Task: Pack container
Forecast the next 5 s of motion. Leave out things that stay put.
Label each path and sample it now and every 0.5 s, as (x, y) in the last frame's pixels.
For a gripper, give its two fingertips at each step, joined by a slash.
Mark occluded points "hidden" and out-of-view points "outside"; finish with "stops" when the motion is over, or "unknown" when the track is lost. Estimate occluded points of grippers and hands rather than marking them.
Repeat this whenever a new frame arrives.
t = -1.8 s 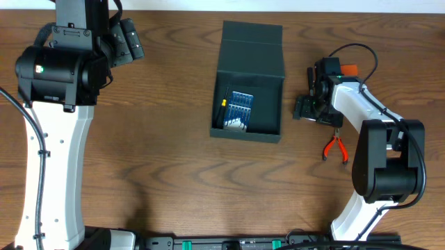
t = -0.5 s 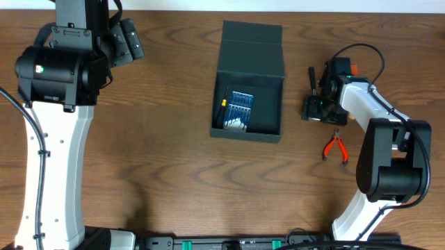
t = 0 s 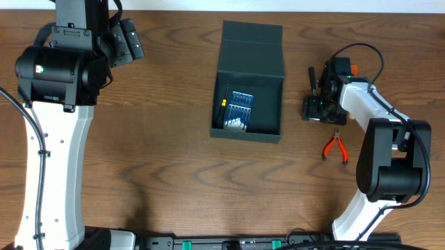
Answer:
small hammer with black and orange handle: (313, 94) (313, 94) (314, 94) (314, 94) (314, 94) (316, 83) (320, 63) (288, 54) (248, 68) (244, 83) (247, 93)
robot's right gripper: (306, 117)/(330, 120) (305, 117)/(330, 119) (307, 117)/(328, 119) (308, 117)/(327, 119) (307, 118)/(327, 119) (309, 105)/(329, 107) (314, 86)/(335, 86) (285, 79)/(306, 74) (251, 100)/(270, 89) (253, 110)/(272, 99) (257, 121)/(275, 110)

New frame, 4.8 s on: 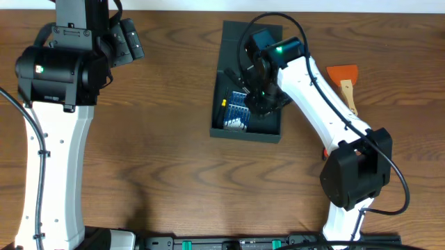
small hammer with black and orange handle: (247, 91) (247, 97) (247, 102) (248, 106) (247, 107) stops
robot's right gripper: (256, 118)/(274, 107) (257, 127)/(275, 116) (255, 130)/(273, 119) (255, 129)/(272, 119) (253, 130)/(274, 118) (252, 129)/(274, 116) (297, 75)/(330, 72) (369, 85)/(404, 92) (339, 114)/(370, 114) (334, 112)/(365, 109) (335, 107)/(366, 106)

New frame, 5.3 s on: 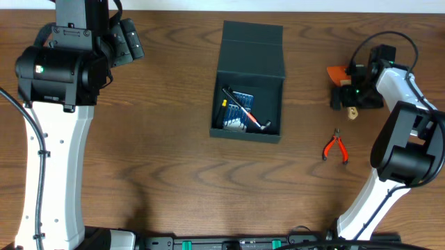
orange scraper with wooden handle: (344, 90) (344, 90) (345, 90) (344, 90) (346, 74) (315, 71) (275, 73) (250, 81) (250, 93) (249, 103) (247, 108)
robot's right gripper: (333, 105)/(362, 104) (332, 101)/(358, 100) (342, 103)/(351, 103) (346, 103)/(349, 103) (350, 88)/(353, 88) (334, 61)/(338, 61) (281, 73)/(284, 72) (263, 93)/(266, 91) (263, 102)/(266, 101) (262, 116)/(265, 114) (261, 123)/(263, 122)

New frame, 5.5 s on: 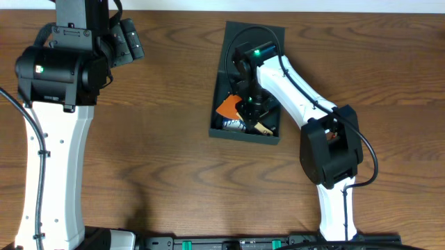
robot's right gripper: (249, 128)/(261, 122) (243, 116)/(257, 108) (299, 75)/(333, 71) (331, 87)/(364, 89) (350, 86)/(390, 90) (329, 139)/(364, 143) (317, 144)/(348, 152) (314, 147)/(344, 157) (310, 149)/(339, 160) (310, 145)/(337, 155) (316, 144)/(341, 154)

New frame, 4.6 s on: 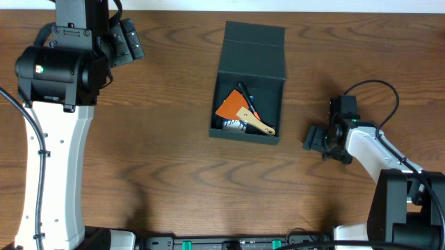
red-handled pliers: (336, 147) (337, 146) (338, 146) (339, 145) (340, 145) (340, 145) (340, 145) (340, 145) (341, 145) (346, 136) (346, 111)
robot's right gripper: (310, 144)/(337, 154) (317, 145)/(342, 155) (317, 142)/(342, 152) (317, 139)/(338, 147) (319, 142)/(335, 148) (321, 145)/(335, 151) (326, 149)/(334, 151) (332, 152)/(333, 152) (332, 152)/(333, 152) (335, 146)/(337, 147) (337, 116)/(339, 116)

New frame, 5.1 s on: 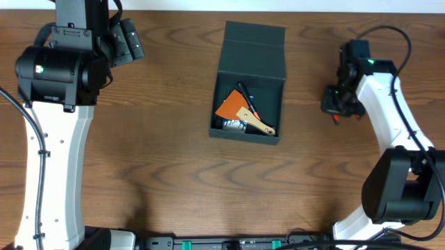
red-handled pliers: (346, 105) (295, 101) (263, 101) (258, 107) (253, 112) stops
robot's left gripper: (78, 48)/(125, 37) (78, 48)/(125, 37) (78, 48)/(125, 37) (78, 48)/(125, 37) (78, 48)/(125, 37) (78, 48)/(125, 37) (78, 48)/(125, 37) (78, 48)/(125, 37) (78, 47)/(125, 35) (107, 42)/(110, 41) (157, 47)/(158, 47)
robot's right gripper: (333, 109)/(334, 110) (282, 95)/(283, 95) (258, 102)/(259, 101) (253, 110)/(255, 110) (251, 119)/(252, 118) (248, 119)/(253, 117) (244, 118)/(254, 113) (228, 72)/(254, 59) (274, 58)/(293, 53) (310, 52)/(310, 52) (317, 47)/(317, 47)

